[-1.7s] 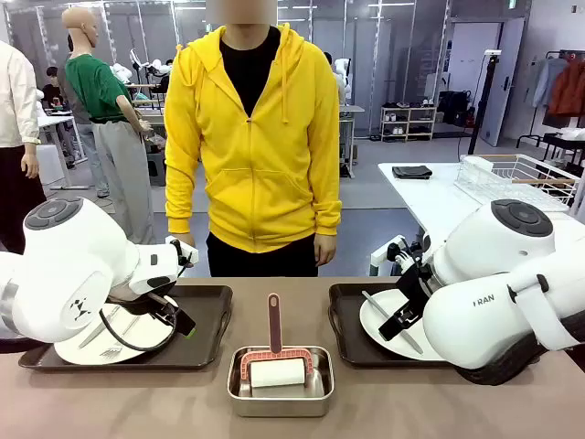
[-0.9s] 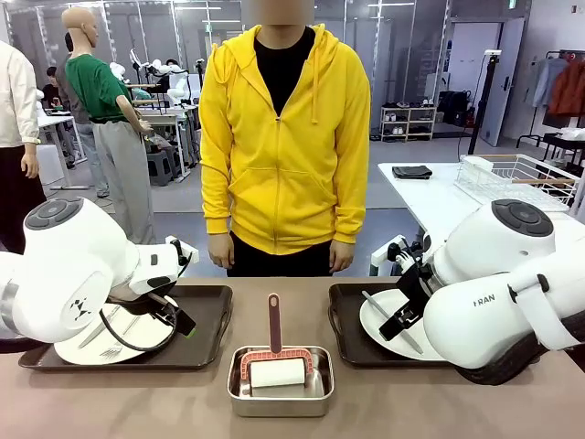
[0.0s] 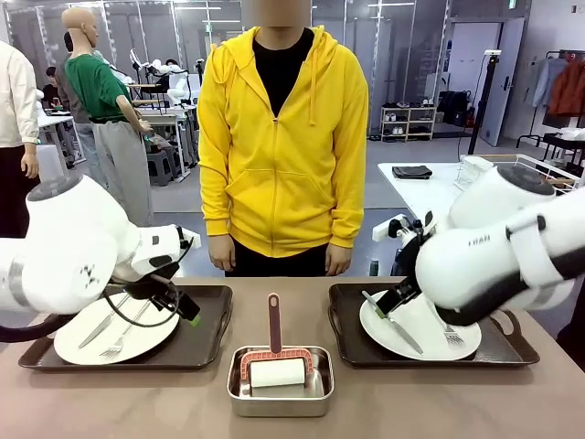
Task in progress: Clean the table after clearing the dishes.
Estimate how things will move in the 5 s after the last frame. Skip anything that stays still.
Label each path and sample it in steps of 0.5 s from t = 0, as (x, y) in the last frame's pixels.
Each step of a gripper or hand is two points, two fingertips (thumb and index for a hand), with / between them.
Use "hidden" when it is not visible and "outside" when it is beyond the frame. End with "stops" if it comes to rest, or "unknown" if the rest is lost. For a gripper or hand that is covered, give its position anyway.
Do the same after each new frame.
dark brown tray: (428, 326) (428, 326) (428, 326) (428, 326) (428, 326) (428, 326) (428, 326) (428, 326) (405, 302) (368, 264) (374, 225)
white plate: (420, 324) (420, 324) (420, 324) (420, 324) (420, 324) (420, 324) (420, 324) (420, 324) (401, 300) (368, 261) (376, 223)
silver knife: (393, 322) (393, 322) (393, 322) (393, 322) (393, 322) (393, 322) (393, 322) (393, 322) (378, 300) (352, 264) (368, 227)
silver fork: (443, 317) (443, 317) (443, 317) (443, 317) (443, 317) (443, 317) (443, 317) (443, 317) (420, 293) (382, 252) (383, 216)
hand on the left: (233, 262)/(229, 271) (232, 262)/(228, 270) (231, 262)/(227, 270) (230, 262)/(226, 270) (248, 258)/(244, 267) (266, 255)/(262, 263) (290, 262)/(285, 274) (323, 285)/(315, 306) (327, 279)/(320, 304) (311, 252)/(308, 278) (345, 219)/(349, 242)
hand on the right: (327, 267)/(329, 275) (326, 267)/(328, 275) (325, 267)/(327, 275) (324, 267)/(325, 275) (347, 259)/(349, 268) (370, 251)/(373, 261) (409, 258)/(415, 268) (471, 287)/(483, 297) (465, 273)/(477, 281) (413, 232)/(421, 235) (389, 197)/(395, 200)
robot's left gripper: (193, 322)/(164, 305) (188, 275)/(170, 278) (113, 227)/(121, 251) outside outside outside stops
robot's right gripper: (412, 296)/(382, 313) (414, 285)/(385, 283) (456, 251)/(450, 218) outside outside outside outside outside outside outside outside

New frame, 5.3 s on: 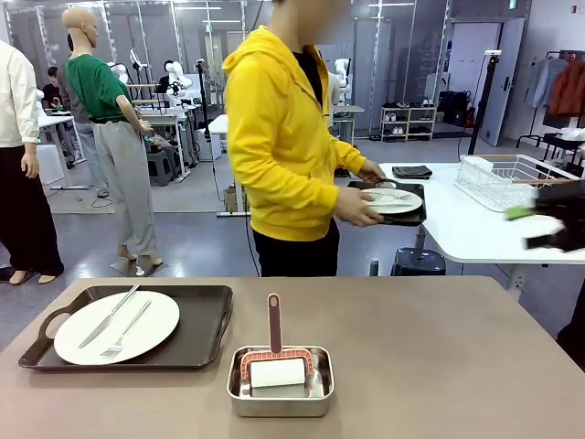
dark brown tray: (385, 202) (412, 199) (434, 196) (439, 196) (440, 195) (440, 195) hidden hidden hidden hidden hidden
white plate: (388, 200) (411, 197) (432, 194) (437, 194) (437, 194) (436, 193) hidden hidden hidden hidden hidden
silver knife: (384, 204) hidden hidden (437, 195) (437, 195) (436, 193) hidden hidden hidden hidden hidden
silver fork: (389, 195) hidden hidden (439, 190) (438, 190) (437, 190) hidden hidden hidden hidden hidden
hand on the left: (373, 198)/(382, 219) (412, 196)/(418, 212) (440, 195)/(444, 207) (430, 194)/(431, 206) (431, 191)/(426, 197) (435, 189)/(429, 195) outside outside outside outside outside
robot's right gripper: (511, 242)/(493, 216) (394, 242)/(370, 237) (344, 258)/(324, 266) (341, 259)/(321, 269) (330, 259)/(318, 274) (290, 272)/(290, 287) (279, 287)/(281, 298) (277, 305)/(277, 315) (277, 313)/(276, 322) (276, 328)/(275, 330) (275, 328)/(275, 329)

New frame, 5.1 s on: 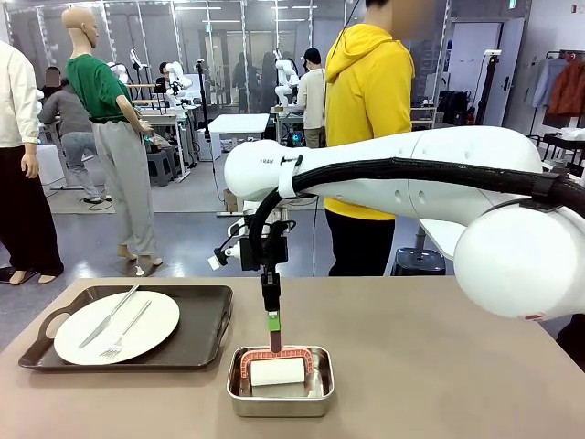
pink lint roller: (276, 353) (275, 346) (313, 310) (350, 310) (369, 326) (365, 324) (361, 323) (362, 328) (368, 335) (414, 337) (476, 340)
silver knife: hidden hidden (436, 190) (436, 190) hidden hidden hidden (437, 140) (437, 140) (436, 138) (461, 126)
dark grey cloth: hidden hidden (410, 148) (410, 149) hidden hidden hidden (433, 141) (431, 146) (431, 144) (416, 148)
hand on the left: outside outside (484, 160)/(481, 166) (484, 161)/(480, 167) outside outside outside (430, 140)/(429, 148) (431, 140)/(429, 150) (425, 139)/(422, 149) (456, 131)/(455, 139)
robot's right gripper: (275, 327)/(275, 330) (275, 321)/(274, 323) (314, 269)/(311, 272) (373, 287)/(365, 288) (385, 305)/(375, 303) (384, 305)/(375, 303) (378, 302)/(370, 299) (381, 310)/(373, 306) (387, 319)/(379, 315) (430, 322)/(423, 317) (496, 321)/(486, 318)

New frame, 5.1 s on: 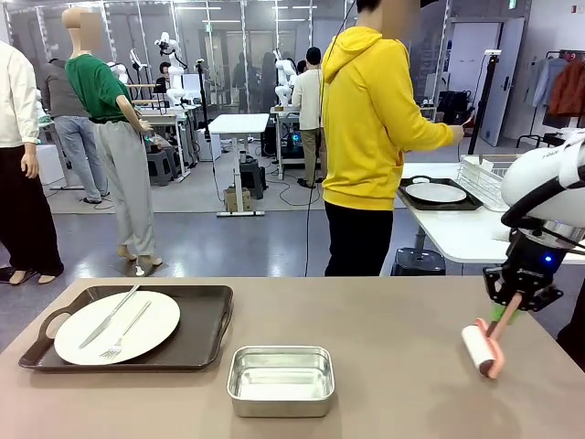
pink lint roller: (488, 340) (526, 340) (531, 322) (534, 308) (534, 308) (534, 308) (461, 250) (338, 266) (285, 305) (286, 308) (282, 325)
white plate: (436, 193) (436, 193) (436, 193) (436, 190) (437, 176) (439, 161) (437, 162) (448, 172) hidden hidden hidden
silver knife: (466, 123) (478, 155) (480, 158) (481, 160) (481, 160) (481, 160) hidden hidden hidden hidden hidden
dark grey cloth: (413, 149) (412, 154) (418, 155) (424, 155) (427, 155) (430, 155) (423, 157) hidden hidden hidden hidden
hand on the left: (463, 129)/(462, 137) (475, 147)/(473, 155) (459, 172)/(458, 181) (445, 189)/(446, 199) (442, 171)/(442, 181) (440, 154)/(438, 164) (431, 156)/(430, 166) outside outside outside outside
robot's right gripper: (506, 321)/(496, 318) (538, 319)/(527, 318) (545, 285)/(534, 286) (543, 283)/(532, 284) (544, 283)/(532, 284) (542, 282)/(531, 283) (460, 225)/(454, 231) (340, 243)/(338, 250) (286, 280)/(284, 288) (287, 281)/(285, 289) (280, 301)/(278, 309)

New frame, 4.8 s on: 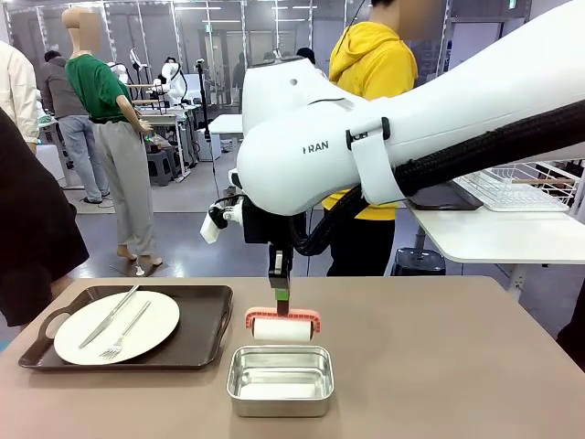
pink lint roller: (282, 315) (280, 341) (283, 353) (287, 361) stops
hand on the left: outside outside outside outside (416, 204)/(409, 214) (387, 223)/(376, 232) (395, 219)/(385, 228) (374, 221)/(365, 228) (314, 233)/(307, 241) (256, 245)/(252, 254) (250, 245)/(247, 253)
hand on the right: outside outside outside outside outside outside outside outside (365, 214)/(365, 222) (343, 229)/(344, 238) (331, 252)/(331, 261)
robot's right gripper: (284, 287)/(283, 294) (279, 316)/(277, 323) (284, 325)/(283, 331) (287, 333)/(287, 340) (287, 316)/(286, 341) (286, 311)/(285, 337) (286, 311)/(285, 337) (286, 311)/(285, 337) (286, 292)/(281, 315) (322, 256)/(304, 258) (383, 252)/(377, 227)

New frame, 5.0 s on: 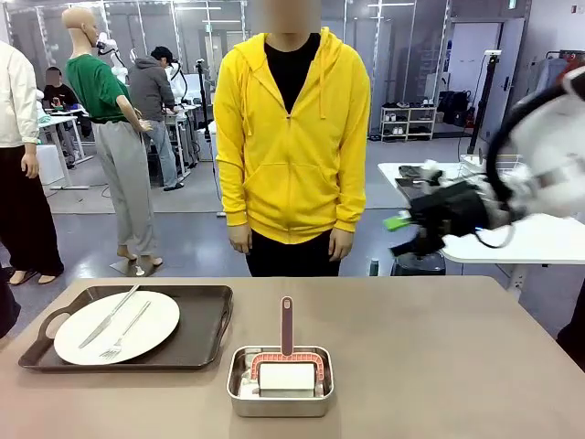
dark brown tray: (133, 327) (133, 327) (133, 327) (133, 327) (133, 327) (134, 326) (188, 294) (316, 229) (391, 198) (420, 187) (428, 180)
white plate: (117, 327) (117, 327) (117, 327) (117, 327) (117, 327) (119, 327) (172, 294) (309, 229) (398, 198) (425, 185) (428, 178)
silver knife: (108, 317) (108, 317) (108, 317) (108, 317) (108, 317) (109, 317) (157, 291) (292, 230) (395, 202) (423, 192) hidden
silver fork: (125, 332) (125, 332) (125, 332) (125, 332) (125, 332) (126, 331) (179, 301) (316, 230) (402, 198) (427, 187) hidden
hand on the left: (250, 245)/(247, 253) (261, 258)/(257, 267) (247, 252)/(243, 262) (171, 251)/(169, 262) (89, 260)/(82, 271) (62, 293)/(51, 309) (110, 271)/(99, 291) (261, 222)/(259, 243) (387, 192)/(394, 213) (436, 183)/(438, 199) (446, 179)/(445, 192)
hand on the right: (331, 252)/(331, 261) (368, 267)/(369, 275) (359, 272)/(362, 281) (307, 254)/(305, 264) (253, 274)/(256, 291) (227, 280)/(238, 306) (266, 255)/(272, 276) (341, 198)/(352, 204) (373, 171)/(380, 177) (386, 161)/(387, 169) outside
robot's left gripper: outside outside outside outside outside outside outside outside outside outside (49, 242)/(44, 255)
robot's right gripper: (383, 252)/(377, 227) (480, 270)/(487, 236) (549, 277)/(558, 240) (563, 290)/(563, 250) outside outside stops

